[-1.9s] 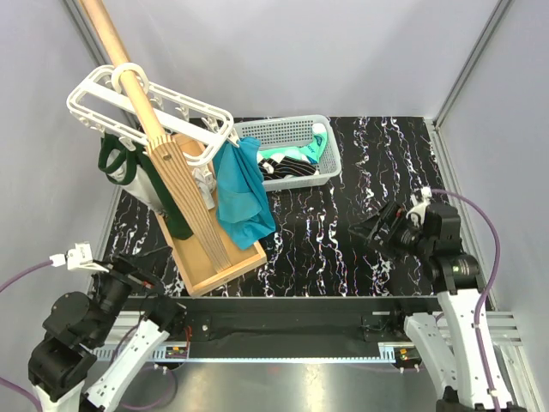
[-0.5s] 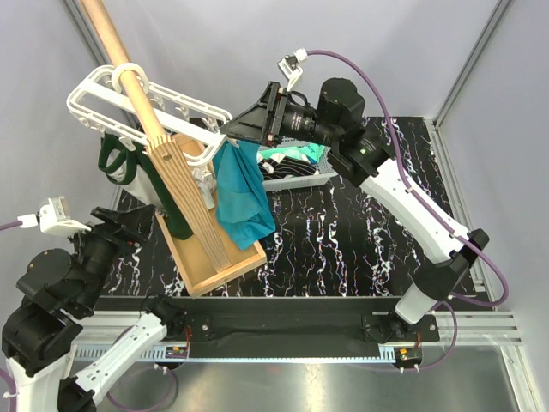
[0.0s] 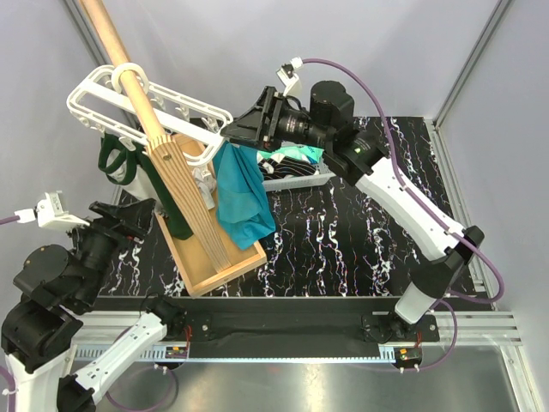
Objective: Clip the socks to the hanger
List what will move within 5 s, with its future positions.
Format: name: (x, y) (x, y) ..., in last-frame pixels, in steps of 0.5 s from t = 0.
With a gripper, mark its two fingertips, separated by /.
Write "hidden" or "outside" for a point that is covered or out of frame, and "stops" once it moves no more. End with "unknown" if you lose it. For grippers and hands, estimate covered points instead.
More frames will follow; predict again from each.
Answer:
white clip hanger: (150, 113) (140, 106) (135, 91) (143, 77) (146, 82) (149, 83) stops
robot's left gripper: (133, 208)/(152, 198) (124, 207)/(143, 197) (130, 212)/(148, 201) (147, 213)/(168, 204) (162, 187)/(187, 178) (170, 160)/(189, 153) (194, 139)/(207, 145) (199, 135)/(207, 138) (199, 130)/(205, 132) stops
robot's right gripper: (222, 132)/(231, 138) (211, 129)/(213, 131) (201, 108)/(202, 110) (215, 84)/(216, 87) (216, 82)/(219, 89) (254, 91)/(263, 96) (248, 134)/(249, 132) (225, 134)/(225, 131) (218, 138)/(215, 132) (214, 141)/(212, 135) (211, 140)/(207, 135)

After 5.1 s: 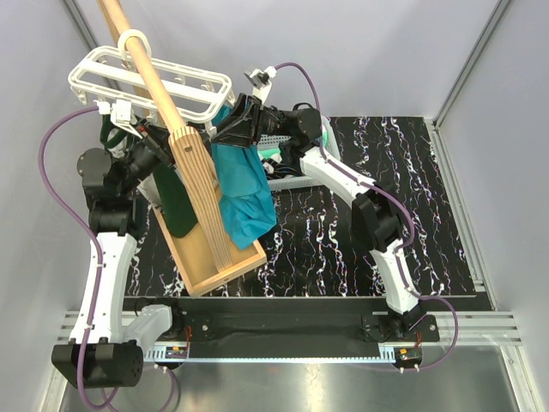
robot's left gripper: (201, 131)/(206, 132) (198, 132)/(208, 135) (193, 136)/(206, 138) (198, 131)/(214, 128) (193, 131)/(209, 129) (201, 127)/(215, 123) (205, 120)/(214, 116) (209, 118)/(214, 115) (212, 119)/(215, 116) (212, 119)/(214, 119) (201, 123)/(203, 122)
robot's right gripper: (211, 140)/(208, 136) (210, 142)/(209, 141) (212, 136)/(212, 136) (215, 131)/(215, 132) (216, 133)/(216, 133) (217, 133)/(216, 134) (217, 134)/(217, 135) (217, 134)/(217, 135) (215, 133)/(215, 133) (215, 135)/(214, 137) (254, 126)/(266, 125)

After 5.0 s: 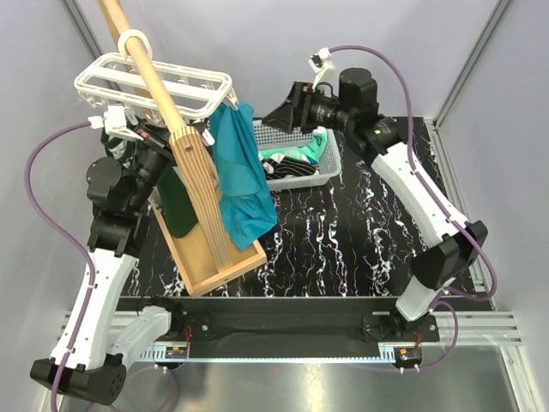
black striped sock: (289, 166) (289, 166) (289, 166) (291, 168) (297, 162) (302, 155) stops
robot's left gripper: (200, 123)/(202, 122) (199, 127)/(202, 126) (201, 128)/(203, 128) (200, 129)/(202, 128) (200, 130)/(202, 129) stops
robot's right gripper: (264, 121)/(278, 120) (296, 140)/(308, 139) (292, 154)/(303, 153) (285, 159)/(299, 157) (293, 163)/(293, 163) (305, 139)/(320, 140) (292, 144)/(303, 142) (285, 151)/(295, 148) (286, 157)/(293, 154) (279, 148)/(286, 147) (280, 157)/(286, 155)

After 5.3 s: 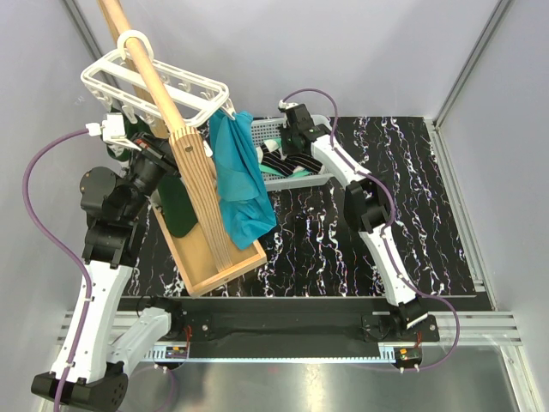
black striped sock: (301, 158) (295, 153) (283, 151) (278, 162) (257, 174) (243, 173) (237, 168) (234, 170) (232, 173) (227, 174) (223, 174)
robot's right gripper: (285, 152)/(285, 152) (284, 152)/(284, 152) (285, 126)/(285, 126) (269, 143)/(269, 143) (255, 141)/(255, 141) (240, 139)/(240, 139) (226, 140)/(226, 140) (222, 143)/(222, 143) (220, 144)/(220, 144) (213, 144)/(213, 144) (211, 140)/(211, 140)

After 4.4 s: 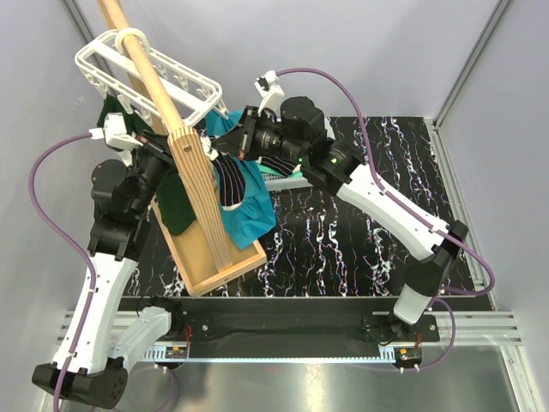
black striped sock: (227, 174) (224, 174) (218, 171) (222, 168) (226, 162) (222, 161) (217, 157) (218, 152) (228, 146) (226, 141) (222, 147)
robot's left gripper: (194, 133)/(195, 132) (192, 136)/(199, 131) (169, 152)/(186, 144) (132, 167)/(147, 163) (148, 140)/(171, 136) (126, 157)/(155, 150) (131, 164)/(157, 155) (139, 171)/(163, 160) (156, 140)/(171, 134) (170, 114)/(182, 110) (165, 123)/(177, 118)
robot's right gripper: (214, 144)/(214, 144) (211, 141)/(211, 141) (208, 140)/(208, 140) (213, 139)/(213, 139) (213, 132)/(213, 132) (214, 141)/(228, 137) (225, 188)/(240, 180) (230, 134)/(247, 132) (232, 115)/(246, 113) (252, 128)/(272, 127) (231, 160)/(238, 152)

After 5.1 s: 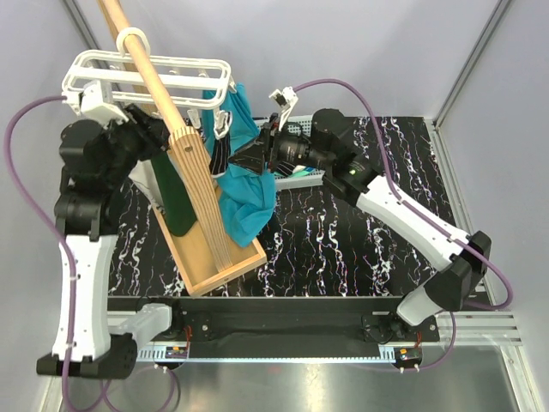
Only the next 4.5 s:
black striped sock: (220, 148) (227, 139) (229, 135) (231, 134) (231, 133) (232, 131) (229, 133) (231, 140) (225, 140) (218, 145)
robot's left gripper: (159, 126)/(171, 122) (134, 137)/(147, 132) (144, 136)/(157, 131) (149, 139)/(162, 134) (153, 135)/(165, 130) (157, 134)/(168, 129) (159, 134)/(170, 129) (164, 135)/(174, 131) (178, 133)/(187, 127) (185, 122)/(189, 115)
robot's right gripper: (229, 158)/(235, 152) (204, 158)/(209, 155) (189, 136)/(199, 130) (187, 118)/(200, 110) (188, 124)/(198, 118) (190, 129)/(201, 123) (190, 123)/(201, 116) (193, 120)/(193, 120) (199, 123)/(199, 123) (198, 129)/(198, 129)

